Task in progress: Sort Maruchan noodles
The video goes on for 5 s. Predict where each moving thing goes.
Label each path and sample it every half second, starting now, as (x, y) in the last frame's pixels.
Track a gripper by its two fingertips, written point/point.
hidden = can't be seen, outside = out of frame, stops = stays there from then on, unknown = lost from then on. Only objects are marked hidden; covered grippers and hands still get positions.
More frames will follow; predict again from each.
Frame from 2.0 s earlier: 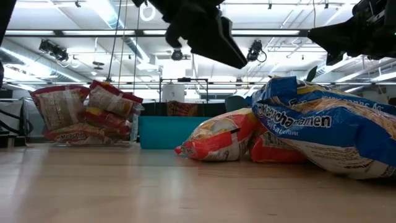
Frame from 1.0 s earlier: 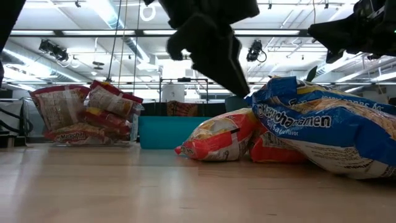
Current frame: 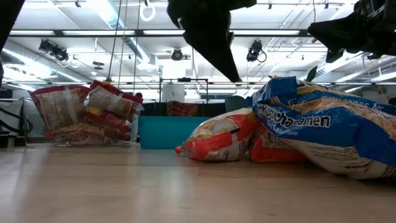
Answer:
blue and yellow ramen packet: (322, 107) (322, 107) (323, 107) (325, 107) (327, 106) (329, 106) (325, 104) (295, 90) (268, 74) (253, 65) (241, 68)
robot's left gripper: (236, 82)/(235, 81) (247, 87)/(243, 89) (250, 99)/(247, 104) (260, 106)/(257, 111) (260, 106)/(257, 111) (260, 106)/(259, 109) (268, 96)/(268, 96) (259, 68)/(259, 68) (246, 48)/(246, 48) (240, 34)/(240, 34) (240, 25)/(240, 25)

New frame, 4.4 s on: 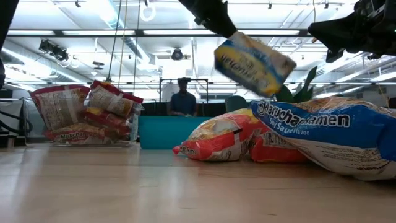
blue and yellow ramen packet: (255, 64) (243, 68) (232, 71) (229, 72) (232, 70) (234, 63) (225, 70) (230, 70) (233, 68) (236, 62) (245, 69)
robot's left gripper: (241, 40)/(241, 40) (237, 29)/(237, 29) (230, 35)/(230, 35) (236, 52)/(236, 52) (234, 44)/(234, 44) (232, 43)/(232, 43) (225, 48)/(225, 48) (225, 51)/(226, 51) (228, 49)/(228, 49) (232, 41)/(232, 41) (243, 39)/(243, 39)

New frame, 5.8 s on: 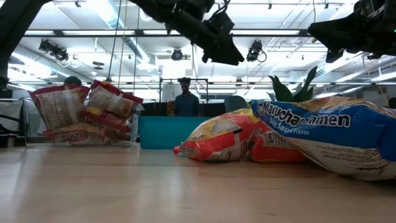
robot's left gripper: (240, 63)/(245, 59) (239, 63)/(244, 60) (232, 75)/(236, 73) (238, 68)/(242, 66) (237, 69)/(241, 67) (236, 70)/(240, 67) (236, 70)/(240, 67) (235, 71)/(239, 69) (235, 72)/(239, 69) (226, 81)/(230, 79) (227, 82)/(231, 78)

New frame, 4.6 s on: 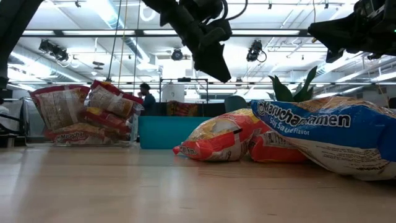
robot's left gripper: (226, 82)/(229, 79) (225, 83)/(229, 79) (226, 82)/(229, 78) (225, 83)/(229, 79) (225, 83)/(229, 79) (223, 84)/(227, 80) (223, 84)/(226, 81) (286, 86)/(292, 81) (320, 110)/(333, 109) (309, 116)/(320, 118) (307, 130)/(313, 132)

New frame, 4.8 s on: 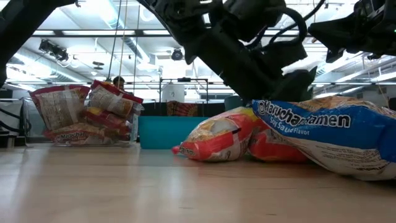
blue and yellow ramen packet: hidden hidden (295, 82) (264, 84) (251, 97) hidden hidden hidden hidden hidden hidden
robot's left gripper: (304, 130)/(313, 133) (322, 118)/(323, 118) (295, 67)/(295, 67) (262, 57)/(262, 57) (248, 81)/(248, 82) (272, 67)/(276, 63) (255, 56)/(257, 50) (252, 62)/(253, 58) (251, 63)/(253, 58) (250, 64)/(252, 59) (247, 65)/(247, 58)

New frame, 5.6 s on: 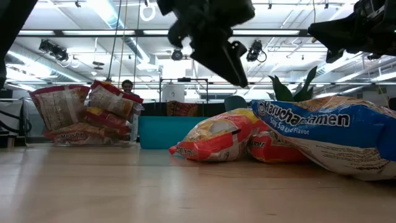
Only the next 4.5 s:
blue soy sauce ramen packet: (339, 136) (345, 135) (351, 134) (353, 134) (354, 133) (355, 133) (355, 133) (355, 133) (356, 133) (361, 133)
robot's left gripper: (245, 85)/(237, 83) (238, 120)/(231, 122) (249, 117)/(244, 121) (261, 105)/(253, 114) (266, 96)/(257, 105) (273, 96)/(261, 104) (278, 89)/(269, 98) (283, 80)/(274, 91) (259, 85)/(244, 95) (266, 107)/(247, 121)

